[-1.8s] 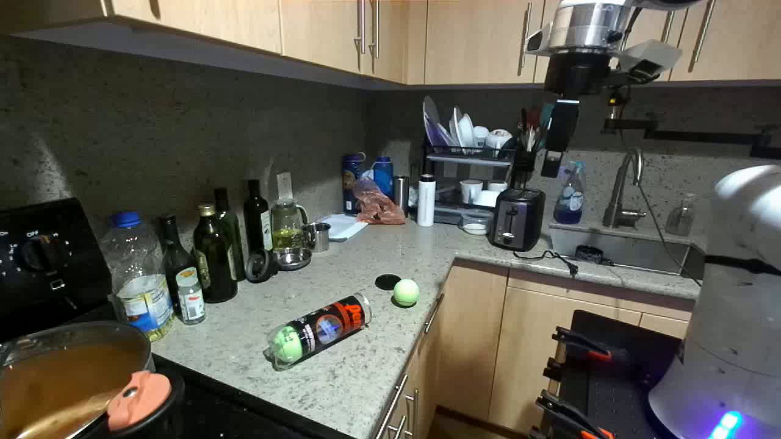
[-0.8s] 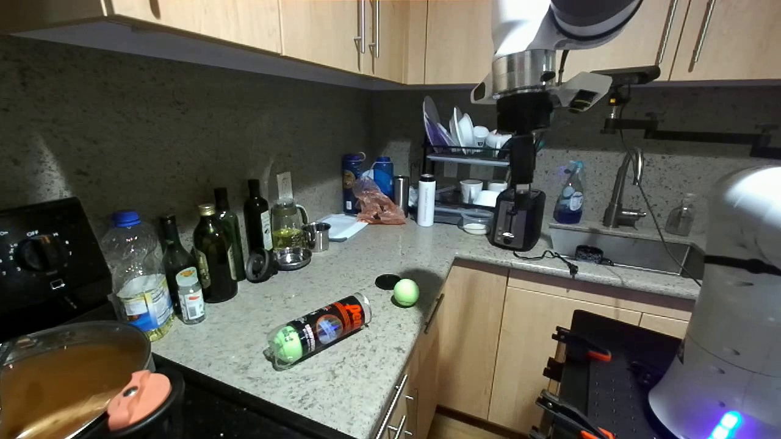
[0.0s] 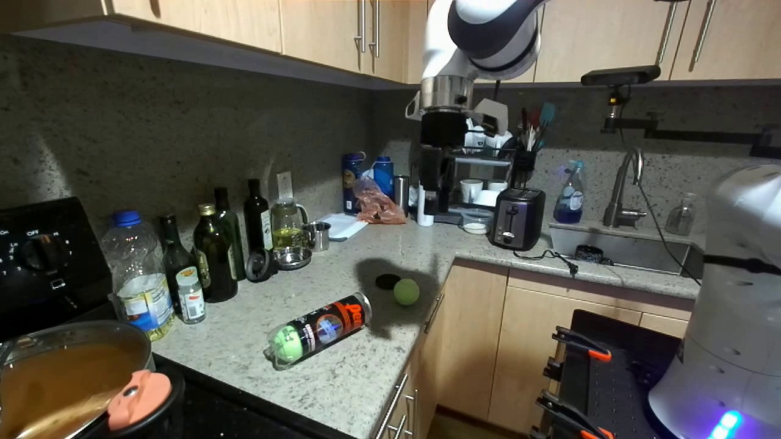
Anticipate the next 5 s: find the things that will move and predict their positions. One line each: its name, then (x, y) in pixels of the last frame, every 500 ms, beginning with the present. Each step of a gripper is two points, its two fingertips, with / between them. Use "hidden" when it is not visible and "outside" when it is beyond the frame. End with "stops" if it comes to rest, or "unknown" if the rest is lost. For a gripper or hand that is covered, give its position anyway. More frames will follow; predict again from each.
gripper: (442, 212)/(433, 215) (409, 223)/(389, 218) (402, 246)/(379, 243) (397, 266)/(372, 262) (395, 279)/(371, 275) (390, 286)/(368, 283) (390, 285)/(368, 281) (386, 291)/(363, 285) (379, 292)/(357, 285) (372, 295)/(350, 285) (368, 298)/(347, 287)

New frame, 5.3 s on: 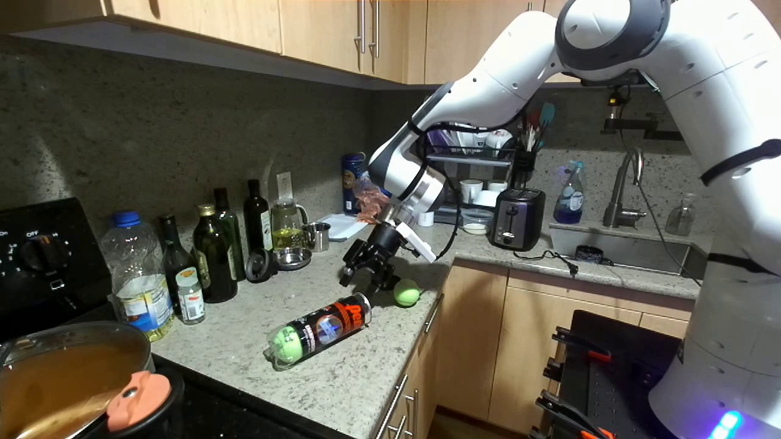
tennis ball can: (320, 330) (320, 330) (320, 330) (312, 333) (308, 331) (314, 323) (326, 312) (336, 305) (344, 300) (345, 292) (345, 286)
gripper: (366, 299)/(345, 287) (366, 300)/(344, 288) (358, 303)/(342, 293) (350, 303)/(345, 300) (342, 296)/(341, 295) (339, 282)/(338, 282) (345, 266)/(344, 265) (346, 255)/(345, 255) (346, 251)/(345, 251) (343, 243)/(342, 244) (338, 245)/(337, 246)

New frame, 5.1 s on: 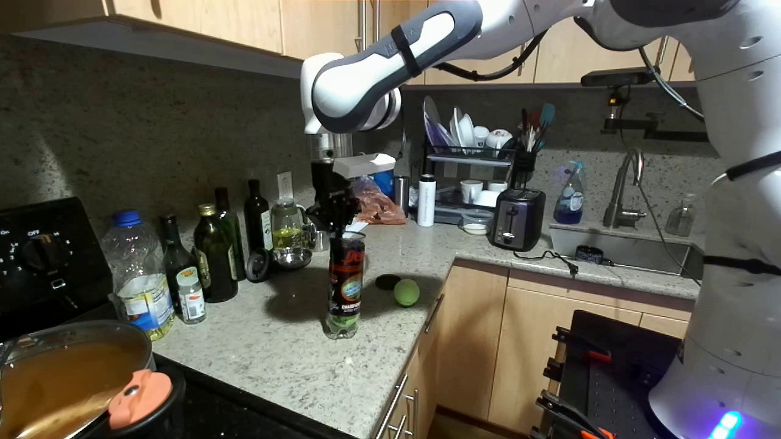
gripper: (337, 246)/(335, 246) (329, 249)/(327, 250) (326, 248)/(325, 249) (331, 243)/(318, 251) (333, 235)/(312, 247) (329, 221)/(302, 234) (328, 208)/(299, 216) (351, 202)/(320, 204) (378, 206)/(347, 205) (393, 219)/(363, 219) (407, 232)/(375, 235)

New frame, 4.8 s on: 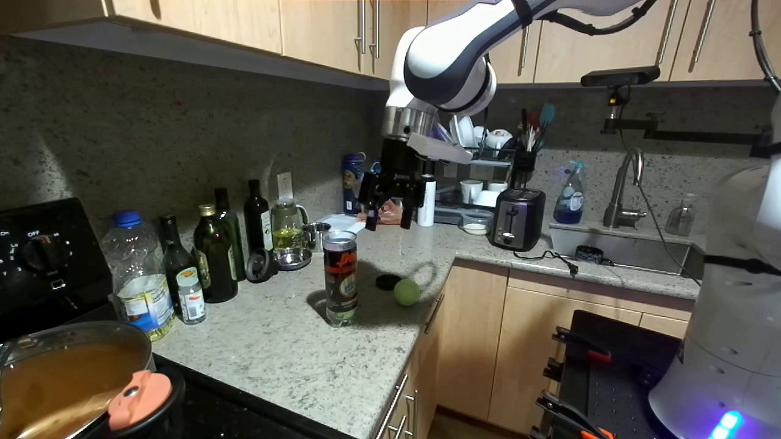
gripper: (402, 227)/(371, 228) (413, 243)/(382, 248) (419, 250)/(387, 256) (419, 249)/(388, 254) (418, 255)/(387, 260) (421, 270)/(390, 276) (426, 279)/(395, 285) (424, 280)/(393, 286) (421, 283)/(390, 289) (417, 290)/(387, 295) (411, 296)/(387, 299)

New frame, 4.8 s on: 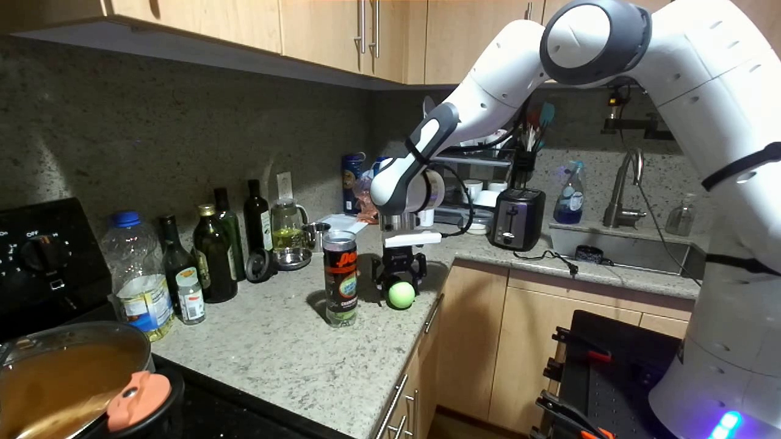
green tennis ball: (402, 295) (398, 289) (394, 283) (391, 266) (386, 244) (379, 225) (370, 213) (357, 210) (350, 212) (345, 216) (338, 221)
gripper: (414, 293)/(384, 297) (410, 296)/(388, 299) (405, 289)/(383, 291) (400, 267)/(378, 269) (396, 245)/(374, 247) (389, 224)/(367, 227) (379, 213)/(356, 217) (366, 210)/(343, 213) (357, 212)/(333, 217) (354, 217)/(330, 221) (346, 221)/(323, 226)

